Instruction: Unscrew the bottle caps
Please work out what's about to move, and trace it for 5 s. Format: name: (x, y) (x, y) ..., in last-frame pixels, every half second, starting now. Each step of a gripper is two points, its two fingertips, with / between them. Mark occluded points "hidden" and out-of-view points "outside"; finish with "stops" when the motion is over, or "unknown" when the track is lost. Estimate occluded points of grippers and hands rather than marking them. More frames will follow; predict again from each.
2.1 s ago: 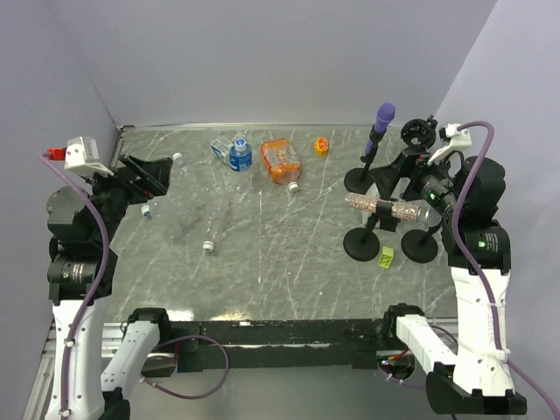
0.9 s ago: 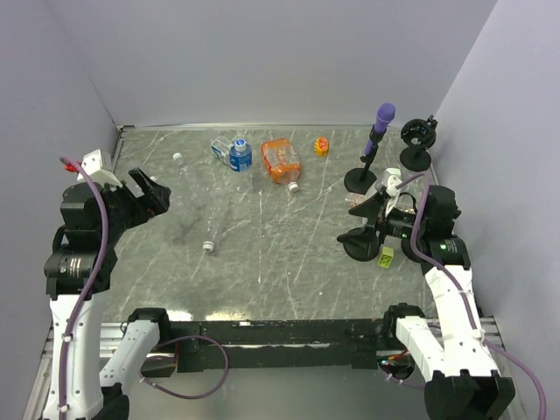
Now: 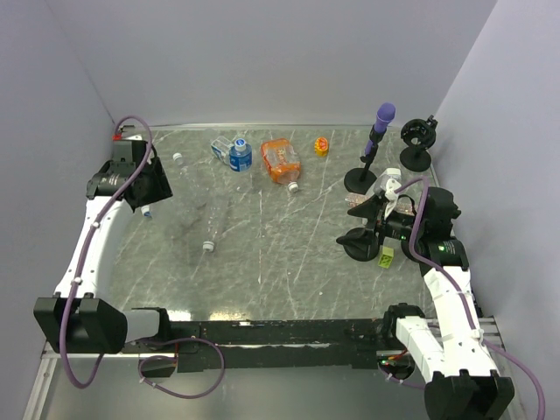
clear plastic bottle: (172, 213) (172, 213) (165, 210) (242, 199) (324, 248) (335, 239) (336, 247) (337, 256) stops
white and blue bottle cap: hidden hidden hidden hidden hidden (297, 228) (300, 240) (302, 252) stops
robot's left gripper: (145, 200)/(166, 194) (148, 197)/(164, 193) (144, 195)/(154, 193) (209, 186)/(217, 187) (287, 232)/(294, 236) (294, 226)/(300, 229) (292, 226)/(300, 230) (263, 239)/(270, 275) (292, 246)/(296, 283) (298, 247)/(302, 271) (303, 255)/(304, 260)
robot's right gripper: (336, 238)/(347, 211) (336, 238)/(348, 211) (336, 239)/(347, 212) (331, 260)/(328, 220) (319, 265)/(317, 231) (312, 269)/(312, 239) (311, 260)/(311, 247) (323, 279)/(320, 261) stops

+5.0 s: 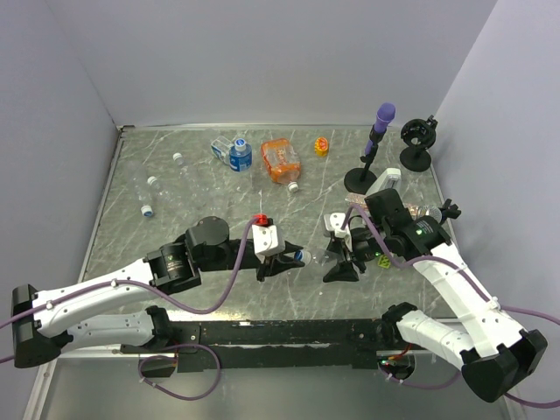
clear plastic bottle: (337, 260) (337, 259) (338, 259) (336, 257) (335, 255) (340, 262) (351, 255) (348, 262) (346, 265) (345, 264) (343, 251)
white and blue bottle cap: (302, 256) (304, 255) (304, 255) hidden (299, 253) (304, 262) (318, 252) (315, 261) (312, 264) (312, 263) (309, 242)
robot's left gripper: (303, 255)/(304, 261) (301, 253)/(304, 256) (300, 254)/(305, 254) (278, 252)/(295, 263) (269, 247)/(280, 279) (257, 250)/(266, 286) (275, 255)/(279, 294) (306, 252)/(309, 287) (315, 256)/(317, 276) (313, 261)/(315, 271) (303, 230)/(309, 234)
robot's right gripper: (323, 279)/(320, 262) (324, 279)/(322, 262) (325, 279)/(324, 262) (324, 278)/(322, 261) (322, 276)/(318, 259) (329, 285)/(325, 268) (340, 275)/(338, 258) (341, 288)/(338, 270) (337, 285)/(334, 267) (337, 286)/(334, 268) (329, 261)/(329, 244)

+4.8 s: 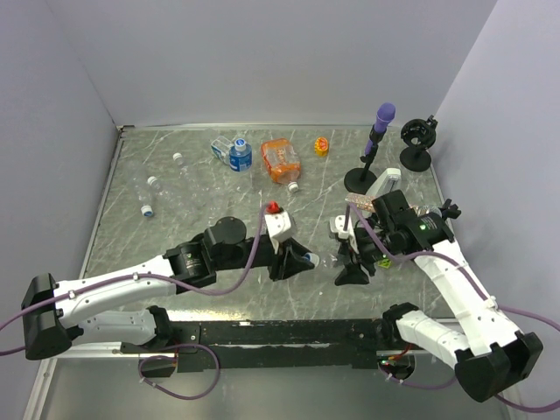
clear plastic bottle: (345, 262) (340, 235) (337, 224) (335, 225) (334, 234) (333, 237) (334, 229) (334, 214) (333, 196) (335, 223) (338, 242)
white and blue bottle cap: (312, 260) (306, 218) (302, 201) (300, 203) (300, 216) (299, 220) (299, 209) (297, 191) (295, 173) (299, 206) (303, 233)
robot's left gripper: (311, 255)/(314, 264) (300, 212)/(305, 211) (292, 200)/(305, 191) (272, 187)/(285, 198) (292, 202)/(292, 233) (299, 214)/(299, 239) (301, 219)/(301, 222) (292, 186)/(296, 185) (287, 174)/(300, 165) (266, 182)/(281, 193) (290, 224)/(290, 264)
robot's right gripper: (335, 282)/(333, 265) (325, 244)/(327, 229) (322, 232)/(326, 217) (322, 232)/(324, 217) (322, 246)/(319, 230) (321, 249)/(318, 233) (321, 248)/(319, 232) (314, 221)/(317, 207) (313, 207)/(318, 194) (319, 231)/(320, 215) (327, 261)/(324, 243)

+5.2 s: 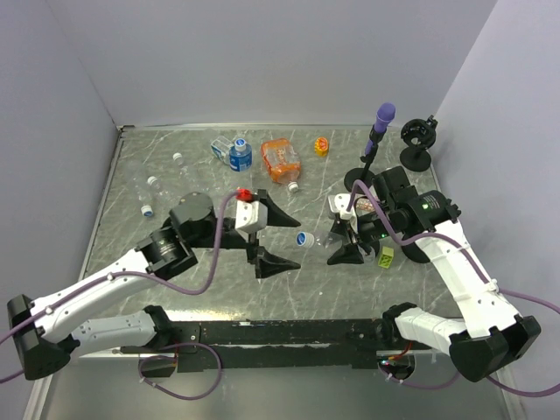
clear plastic bottle: (339, 245) (339, 244) (339, 244) (337, 239) (334, 227) (332, 226) (334, 233) (339, 247) (340, 250) (340, 249) (340, 245)
white and blue bottle cap: (304, 239) (304, 239) (304, 238) (304, 228) (300, 206) (297, 203) (298, 214) (304, 239) (306, 244) (307, 243) (306, 236)
robot's left gripper: (300, 225)/(301, 264) (305, 231)/(307, 244) (303, 227)/(306, 246) (302, 227)/(303, 230) (296, 203)/(300, 203) (286, 195)/(304, 188) (266, 195)/(282, 212) (283, 216)/(287, 254) (307, 224)/(306, 259) (309, 227)/(309, 251) (307, 238)/(307, 240)
robot's right gripper: (327, 263)/(324, 244) (327, 263)/(323, 244) (326, 263)/(323, 245) (324, 255)/(323, 237) (318, 238)/(320, 222) (317, 234)/(319, 219) (320, 243)/(321, 227) (327, 266)/(325, 248) stops

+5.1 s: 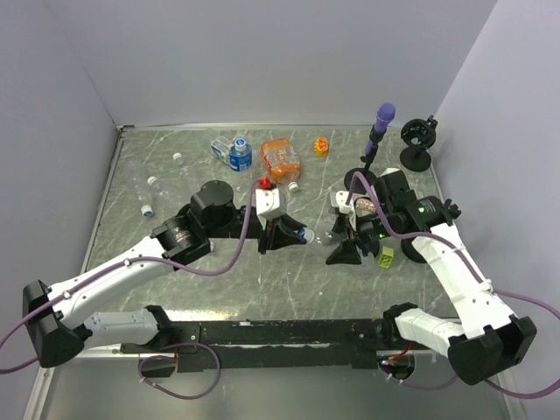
clear plastic bottle: (339, 244) (333, 212) (331, 208) (332, 224) (337, 244) (337, 244) (337, 245) (336, 240) (334, 225) (332, 213) (335, 233)
white and blue bottle cap: (306, 234) (298, 188) (297, 182) (299, 203) (303, 233) (303, 235) (303, 235) (303, 225) (301, 202) (300, 186) (303, 215)
robot's left gripper: (306, 234)/(306, 238) (295, 185)/(299, 185) (284, 175)/(304, 173) (274, 199)/(282, 228) (297, 229)/(297, 264) (301, 230)/(303, 245) (304, 228)/(305, 239) (302, 222)/(304, 225) (301, 193)/(306, 191) (286, 184)/(307, 173) (269, 211)/(281, 239)
robot's right gripper: (326, 261)/(324, 244) (315, 220)/(318, 205) (315, 212)/(320, 198) (319, 240)/(320, 224) (322, 260)/(320, 243) (322, 261)/(320, 244) (321, 261)/(319, 245) (320, 255)/(320, 240) (318, 232)/(321, 218) (313, 217)/(317, 205) (319, 245)/(319, 230)

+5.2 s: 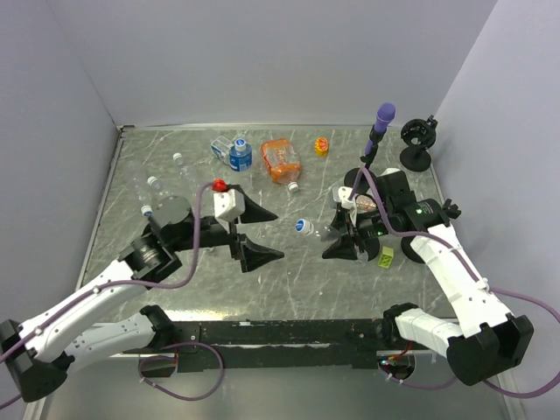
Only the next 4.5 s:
white and blue bottle cap: (304, 227) (303, 232) (303, 233) (302, 233) (295, 227) (268, 223) (207, 230) (146, 237) hidden hidden
robot's left gripper: (277, 218)/(284, 252) (301, 219)/(304, 250) (305, 220)/(308, 239) (304, 227)/(306, 235) (287, 229)/(290, 236) (286, 211)/(290, 212) (185, 192)/(191, 189) (136, 237)/(141, 231) (124, 241)/(140, 224) (168, 201)/(190, 191)
robot's right gripper: (322, 256)/(321, 240) (322, 260)/(320, 244) (321, 260)/(319, 244) (321, 260)/(319, 244) (316, 259)/(313, 243) (320, 255)/(319, 239) (320, 258)/(319, 242) (318, 264)/(317, 249) stops

